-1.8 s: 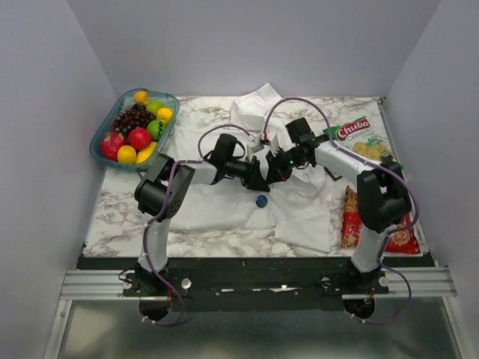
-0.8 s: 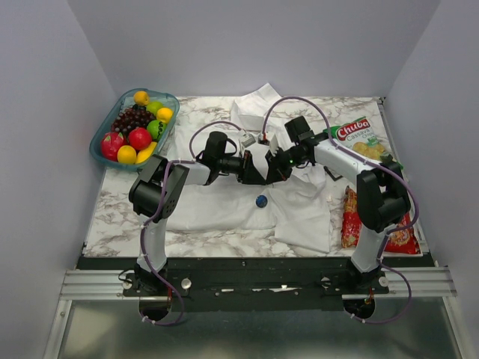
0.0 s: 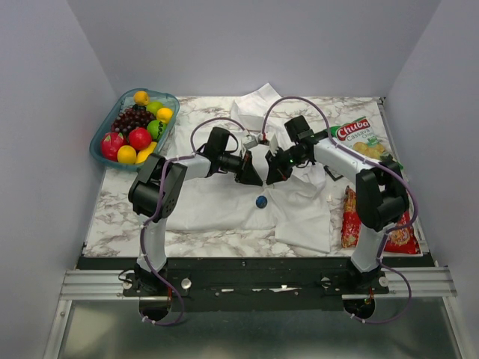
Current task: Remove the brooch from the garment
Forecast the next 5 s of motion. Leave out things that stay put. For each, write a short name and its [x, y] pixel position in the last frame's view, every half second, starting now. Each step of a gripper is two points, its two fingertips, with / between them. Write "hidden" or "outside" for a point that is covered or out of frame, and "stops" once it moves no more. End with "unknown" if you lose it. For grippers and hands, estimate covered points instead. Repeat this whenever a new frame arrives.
robot's right gripper: [267, 182]/[267, 182] [266, 182]/[266, 182] [267, 182]/[267, 182] [273, 183]/[279, 178] [271, 190]/[275, 188] [269, 190]/[273, 189] [269, 189]/[272, 189] [268, 190]/[271, 189] [271, 188]/[273, 188] [277, 172]/[281, 169] [292, 161]/[298, 157]

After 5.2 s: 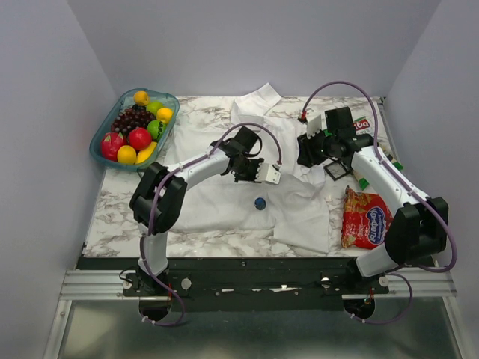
round silver brooch: hidden [240, 125] [256, 111] [256, 116] [257, 118] [258, 119] [259, 117] [258, 113] stops
robot's left gripper: [253, 180]/[253, 180] [238, 128]/[238, 128] [250, 112]/[250, 112] [252, 118]/[252, 118] [253, 119]/[253, 119] [254, 120]/[254, 120] [254, 118]/[254, 118] stops
robot's right gripper: [298, 161]/[304, 157] [288, 148]/[294, 143] [267, 115]/[271, 112] [264, 116]/[265, 114] [263, 117]/[264, 117] [260, 121]/[262, 119] [258, 124]/[261, 122] [259, 120]/[261, 117] stops

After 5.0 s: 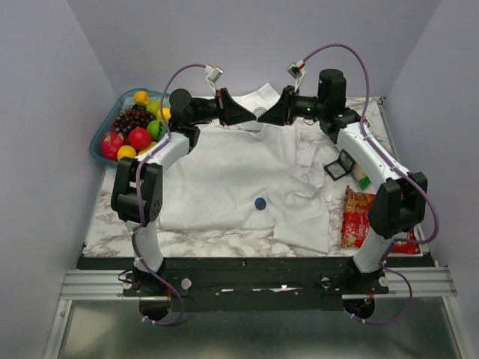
round silver brooch: [260, 114] [260, 114] [260, 116] [262, 119] [259, 123] [213, 144] hidden hidden hidden hidden hidden
robot's left gripper: [256, 116]/[256, 116] [255, 115]/[255, 115] [257, 116]/[257, 116] [261, 117]/[261, 117] [258, 124]/[258, 124] [203, 149]/[203, 149] [146, 188]/[146, 188] [140, 182]/[140, 182] [144, 184]/[144, 184] [153, 184]/[153, 184] [151, 183]/[151, 183]
robot's right gripper: [259, 119]/[260, 118] [259, 117]/[260, 117] [260, 118]/[260, 118] [267, 118]/[267, 118] [276, 120]/[276, 114] [285, 123]/[295, 115] [287, 131]/[297, 124] [287, 136]/[298, 129] stops

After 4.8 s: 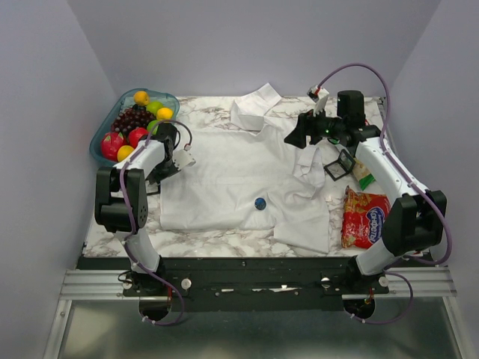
robot's left gripper: [153, 183]/[153, 183] [147, 181]/[147, 181] [147, 183]/[147, 183] [149, 187]/[150, 189] [152, 187]/[156, 193] [215, 173]/[220, 179] [224, 177]/[229, 177] [222, 179]/[227, 177] [222, 176]/[227, 174] stops
robot's right gripper: [286, 139]/[297, 132] [286, 139]/[297, 132] [286, 139]/[297, 132] [286, 140]/[297, 132] [286, 141]/[297, 134] [283, 158]/[289, 147] [265, 206]/[263, 194] [259, 213]/[254, 200] [263, 199]/[261, 191] [261, 193]/[260, 190] [262, 200]/[260, 194]

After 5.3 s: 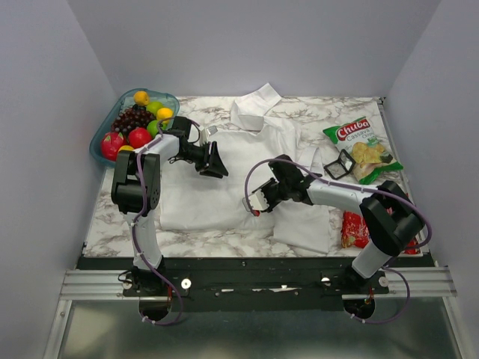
round blue brooch: hidden hidden [256, 178] [251, 173] [250, 172] [259, 171] [264, 170] [263, 169] [263, 170] stops
robot's left gripper: [224, 176]/[228, 173] [223, 176]/[228, 174] [231, 167]/[235, 169] [238, 170]/[241, 173] [241, 172]/[244, 175] [243, 171]/[245, 175] [253, 166]/[255, 170] [261, 162]/[262, 165] [260, 165]/[261, 169] [262, 173]/[263, 177] [263, 171]/[264, 174]
robot's right gripper: [259, 198]/[256, 192] [259, 197]/[259, 197] [259, 176]/[259, 176] [255, 173]/[255, 173] [255, 172]/[255, 172] [268, 171]/[268, 171] [267, 165]/[267, 165] [265, 169]/[265, 169] stops

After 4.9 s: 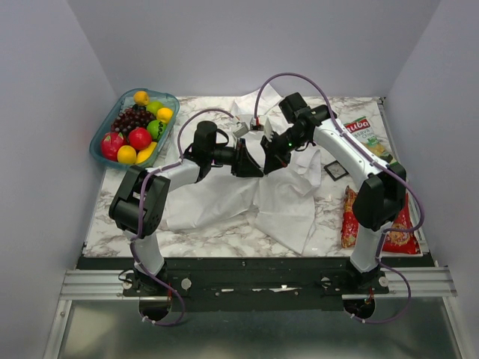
round blue brooch: [262, 174] [262, 174] [263, 173] [267, 169] [261, 171] [258, 172] [259, 160] [257, 137] stops
robot's left gripper: [263, 171]/[264, 174] [263, 170]/[263, 173] [262, 170]/[262, 172] [267, 168]/[268, 169] [260, 167]/[263, 170] [255, 160]/[257, 164] [238, 158]/[242, 162] [230, 147]/[234, 152] [247, 144]/[251, 150] [251, 142]/[254, 146] [254, 141]/[255, 142]
robot's right gripper: [264, 172]/[264, 172] [264, 172]/[264, 172] [264, 171]/[264, 171] [269, 168]/[269, 168] [264, 171]/[264, 171] [262, 173]/[262, 173] [258, 165]/[258, 165] [261, 137]/[261, 137] stops

